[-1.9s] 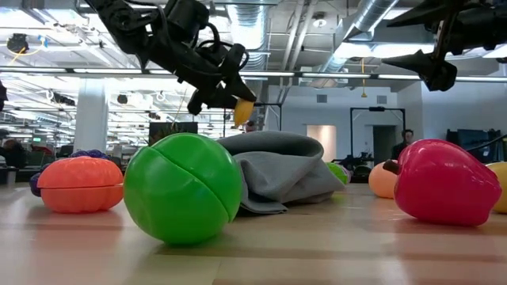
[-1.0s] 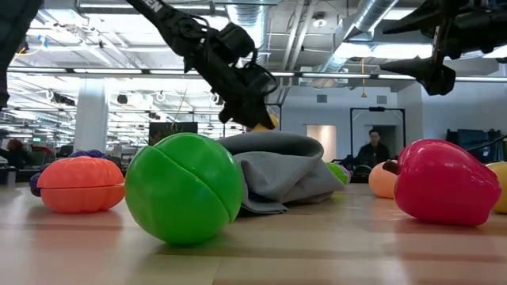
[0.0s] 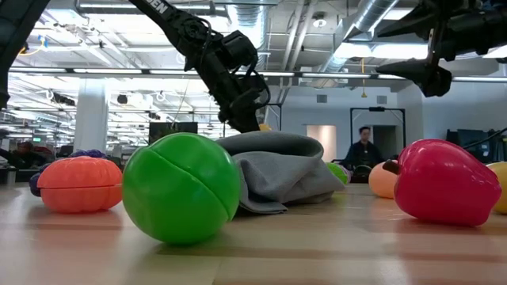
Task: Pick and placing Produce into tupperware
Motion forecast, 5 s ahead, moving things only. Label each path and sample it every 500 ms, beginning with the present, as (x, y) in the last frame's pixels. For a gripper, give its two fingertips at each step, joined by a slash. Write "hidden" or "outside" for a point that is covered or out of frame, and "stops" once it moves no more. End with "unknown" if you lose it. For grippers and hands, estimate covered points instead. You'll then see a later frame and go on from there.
robot's left gripper: (257, 140)/(261, 139) (260, 155)/(263, 156) (260, 157)/(263, 158) (264, 155)/(267, 154) (277, 121)/(281, 116) (276, 72)/(277, 59) outside outside outside outside outside
robot's right gripper: (378, 36)/(377, 70) (377, 37)/(377, 71) (378, 38)/(377, 72) (378, 37)/(377, 72) (380, 35)/(378, 71) (391, 66)/(391, 97) (413, 108)/(413, 128) (415, 123)/(408, 133) (407, 142)/(411, 152) (400, 149)/(410, 165) (391, 157)/(404, 175)

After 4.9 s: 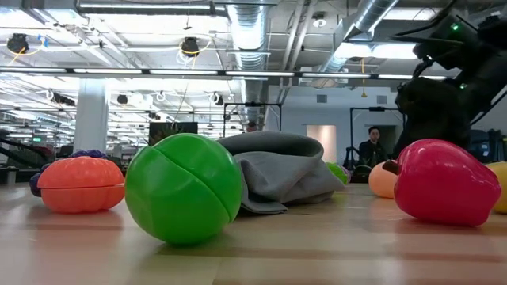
dark green toy vegetable: hidden hidden hidden hidden hidden hidden (377, 163) (364, 137) (350, 115) (335, 104) (322, 103)
robot's right gripper: (394, 156)/(406, 174) (390, 170)/(407, 187) (382, 175)/(401, 192) (385, 178)/(400, 191) (384, 177)/(398, 190) (382, 175)/(396, 188) (373, 163)/(386, 178) (356, 130)/(365, 144) (342, 107)/(349, 123) (324, 96)/(333, 111) (313, 90)/(323, 103)

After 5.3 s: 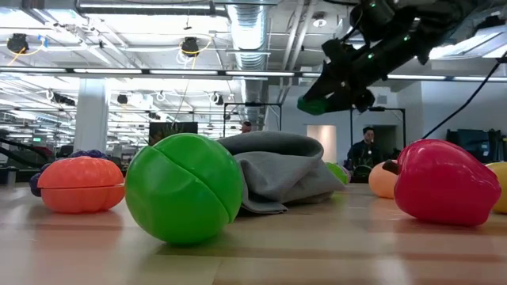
dark green toy vegetable: (314, 105) (280, 111) hidden hidden hidden hidden hidden hidden hidden hidden hidden
robot's right gripper: (304, 100)/(314, 112) (270, 106)/(280, 118) (248, 128)/(260, 138) (243, 141)/(257, 148) (241, 141)/(256, 147) (243, 142)/(259, 149) (242, 142)/(258, 148) (242, 150)/(257, 157) (239, 151)/(255, 157) stops

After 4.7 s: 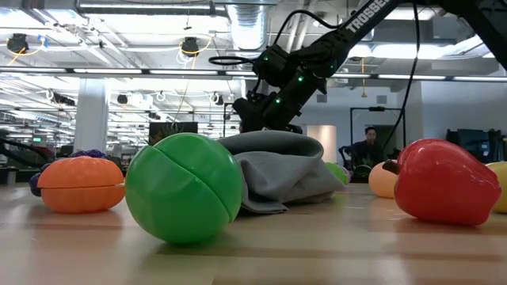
robot's right gripper: (238, 151)/(253, 157) (236, 150)/(253, 157) (236, 147)/(256, 157) (250, 129)/(266, 137) (276, 113)/(288, 121) (315, 105)/(318, 112) (334, 129)/(347, 134) (345, 133)/(341, 134) (347, 135)/(327, 130) (351, 163)/(327, 157) (345, 168)/(323, 161)

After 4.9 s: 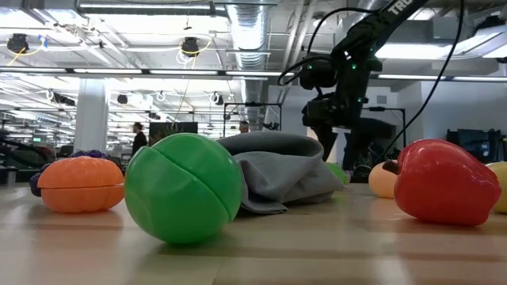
robot's right gripper: (345, 168)/(323, 161) (346, 174)/(323, 167) (346, 176)/(327, 169) (346, 176)/(327, 170) (347, 175)/(330, 170) (349, 176)/(329, 170) (353, 188)/(332, 181) (360, 187)/(343, 182) (362, 187)/(345, 182) (359, 187)/(340, 182) (354, 187)/(333, 181)

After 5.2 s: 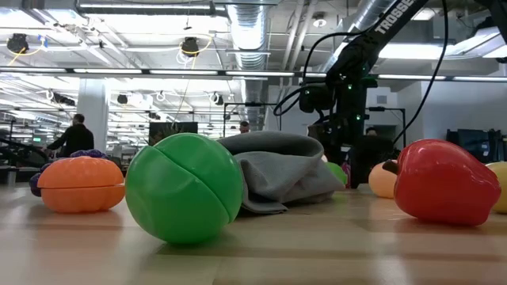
purple toy onion: (343, 174) (343, 174) (342, 161) (342, 140) (336, 112) (330, 83) (310, 65) (286, 100) (273, 134) hidden hidden
robot's left gripper: outside outside outside outside outside outside outside outside outside outside (123, 2)/outside
robot's right gripper: (355, 187)/(336, 181) (354, 187)/(339, 182) (360, 182)/(348, 179) (342, 147)/(338, 152) (337, 112)/(335, 122) (324, 79)/(323, 95) (301, 60)/(300, 76) (274, 103)/(281, 112) (260, 130)/(269, 138) (249, 134)/(258, 142) (253, 139)/(261, 146)

